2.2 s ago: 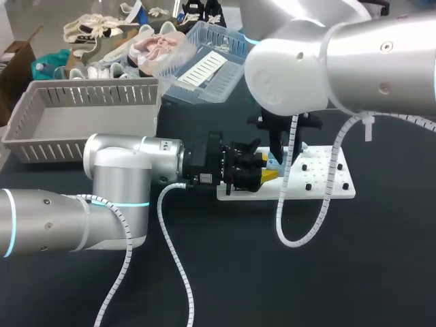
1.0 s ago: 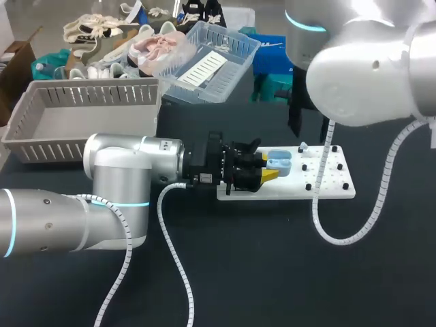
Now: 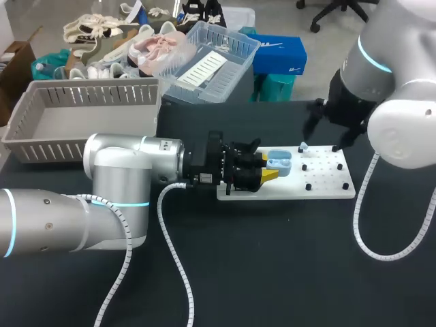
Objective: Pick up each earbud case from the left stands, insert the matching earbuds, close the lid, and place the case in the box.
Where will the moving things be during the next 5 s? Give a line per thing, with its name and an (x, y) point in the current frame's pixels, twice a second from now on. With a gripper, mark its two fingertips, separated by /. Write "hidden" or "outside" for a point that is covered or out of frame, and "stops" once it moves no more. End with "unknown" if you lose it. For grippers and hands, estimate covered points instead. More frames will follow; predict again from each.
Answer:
light blue earbud: (303, 146) (303, 146) (303, 146) (303, 146) (303, 146) (303, 146) (303, 146) (305, 146) (305, 141) (304, 135) (302, 133)
robot's right gripper: (308, 140)/(336, 148) (304, 145)/(324, 150) (301, 145)/(319, 150) (299, 146)/(314, 150) (301, 148)/(311, 151) (300, 148)/(310, 151) (300, 148)/(309, 150) (303, 148)/(308, 150) (307, 139)/(313, 141) (314, 124)/(320, 126) (308, 131)/(314, 131)

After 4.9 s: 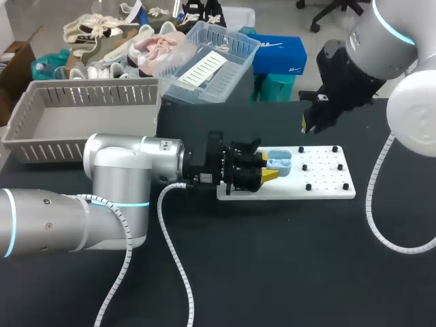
light blue earbud: (304, 131) (290, 140) (284, 148) (283, 152) (280, 155) (279, 156) (278, 157) (277, 158) (276, 159) stops
robot's right gripper: (309, 130)/(315, 130) (296, 136)/(301, 135) (284, 146)/(289, 145) (279, 152)/(285, 151) (277, 153)/(283, 152) (276, 155)/(281, 153) (274, 157)/(280, 156) (275, 158)/(280, 156) (274, 160)/(280, 158) (270, 163)/(282, 159) (270, 152)/(288, 148)

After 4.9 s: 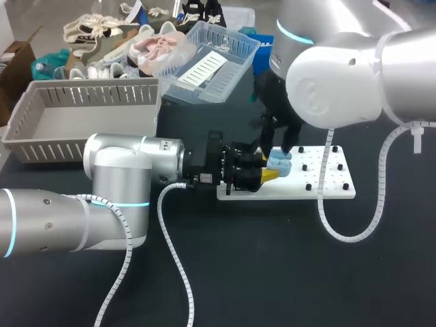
light blue earbud case: (278, 163) (278, 163) (278, 163) (278, 164) (278, 165) (274, 160) (257, 148) (222, 137) (177, 126) (136, 121) (106, 115)
robot's left gripper: (278, 165)/(278, 174) (278, 165)/(278, 174) (278, 165)/(278, 174) (278, 165)/(278, 174) (278, 165)/(278, 174) (277, 164)/(277, 173) (257, 145)/(257, 154) (223, 138)/(224, 146) (174, 126)/(176, 133) (133, 122)/(138, 127) (95, 117)/(102, 120)
robot's right gripper: (268, 156)/(284, 152) (273, 144)/(312, 140) (282, 143)/(322, 144) (282, 150)/(322, 151) (285, 151)/(325, 152) (296, 144)/(335, 144) (308, 149)/(344, 147) (314, 146)/(347, 144) stops

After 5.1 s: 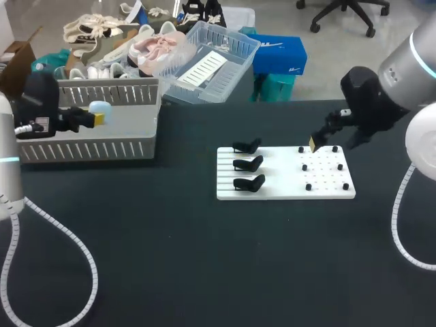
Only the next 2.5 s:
light blue earbud case: (100, 113) (114, 104) (120, 115) (125, 127) hidden hidden
robot's left gripper: (95, 116)/(102, 119) (110, 106)/(117, 110) (122, 99)/(142, 111) (171, 101)/(184, 123) (205, 116)/(211, 145) (217, 125)/(222, 152)

